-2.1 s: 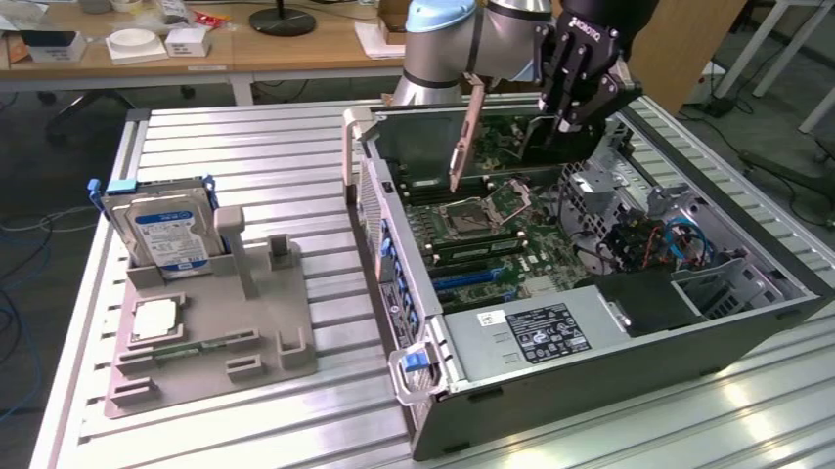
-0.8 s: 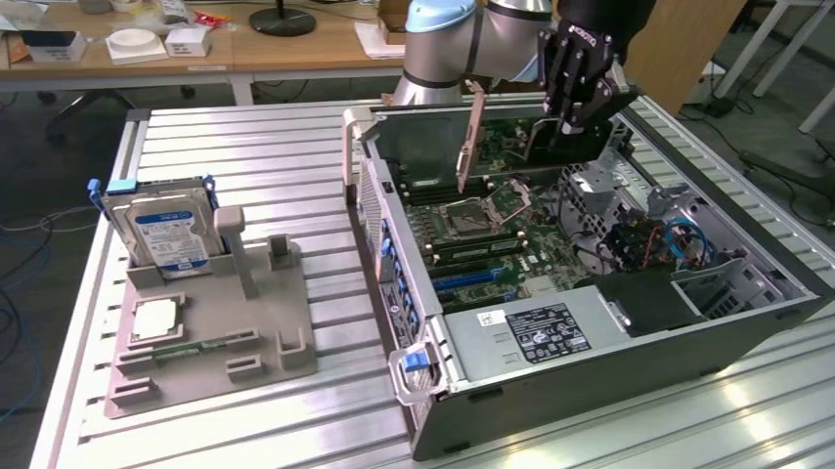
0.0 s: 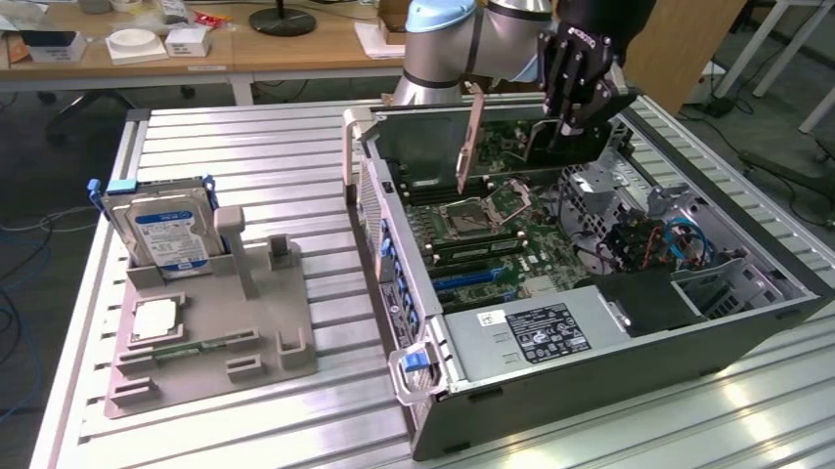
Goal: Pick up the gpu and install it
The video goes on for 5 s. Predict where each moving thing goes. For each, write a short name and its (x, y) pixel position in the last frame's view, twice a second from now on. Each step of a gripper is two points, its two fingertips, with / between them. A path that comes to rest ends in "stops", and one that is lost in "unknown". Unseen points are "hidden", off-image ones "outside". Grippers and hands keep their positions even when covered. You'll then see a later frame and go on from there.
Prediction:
green graphics card: (535, 143) (534, 145) (534, 146) (533, 147) (532, 149) (531, 151) (528, 152) (525, 157) (522, 160) stops
gripper: (548, 145)/(555, 155) (547, 147)/(554, 157) (546, 149)/(553, 159) (546, 150)/(553, 159) (546, 151)/(553, 160) (544, 152)/(552, 161) (541, 154)/(548, 164) (538, 159)/(545, 168) (537, 162)/(544, 172) stops

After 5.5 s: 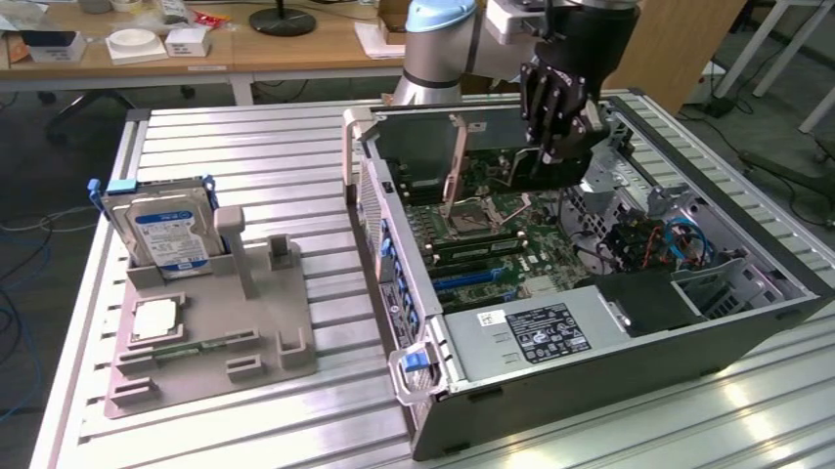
green graphics card: (517, 168) (515, 171) (512, 173) (510, 176) (508, 178) (505, 181) (502, 184) (499, 187) (497, 190) (495, 192) (493, 195)
gripper: (531, 170)/(538, 180) (530, 172)/(537, 182) (529, 175)/(535, 185) (526, 177)/(533, 187) (523, 179)/(529, 189) (521, 181)/(527, 191) (517, 184)/(523, 194) (514, 187)/(520, 197) (509, 190)/(515, 200) stops

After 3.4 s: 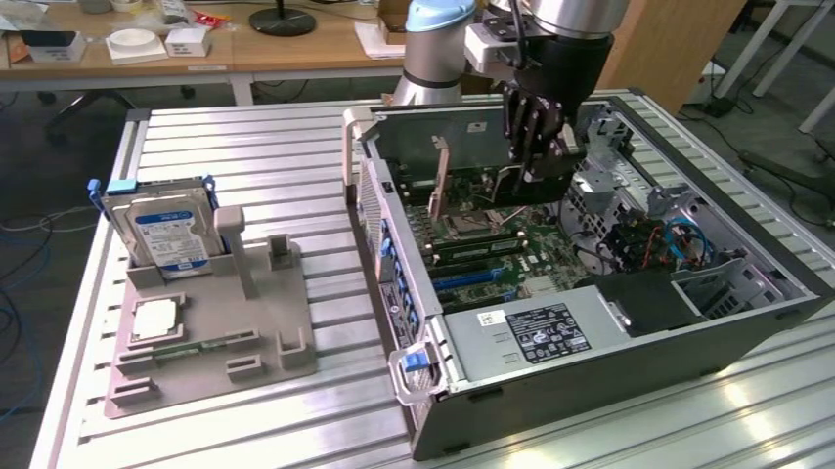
green graphics card: (500, 186) (498, 189) (496, 192) (494, 195) (491, 198) (489, 201) (486, 204) (486, 207) (484, 210) stops
gripper: (515, 186)/(521, 196) (510, 189)/(516, 199) (508, 191)/(514, 201) (507, 193)/(513, 203) (505, 197)/(511, 207) (503, 200)/(508, 211) (499, 203)/(504, 213) (497, 207)/(503, 217) (496, 210)/(501, 220) stops

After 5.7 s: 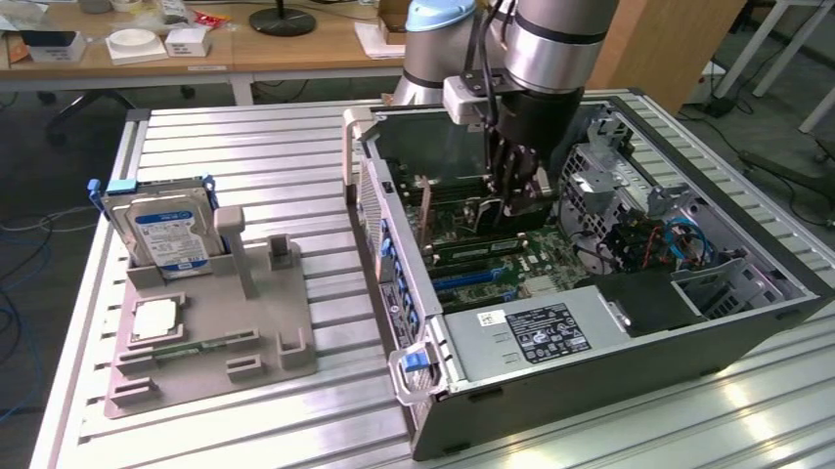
green graphics card: (483, 219) (482, 224) (481, 227) (480, 231) (481, 231) (481, 233) (481, 236) (481, 239) (479, 241) stops
gripper: (496, 217)/(502, 228) (496, 221)/(502, 231) (495, 226)/(500, 236) (494, 229)/(499, 239) (494, 229)/(499, 240) (495, 232)/(500, 242) (495, 235)/(500, 246) (495, 238)/(500, 249) stops

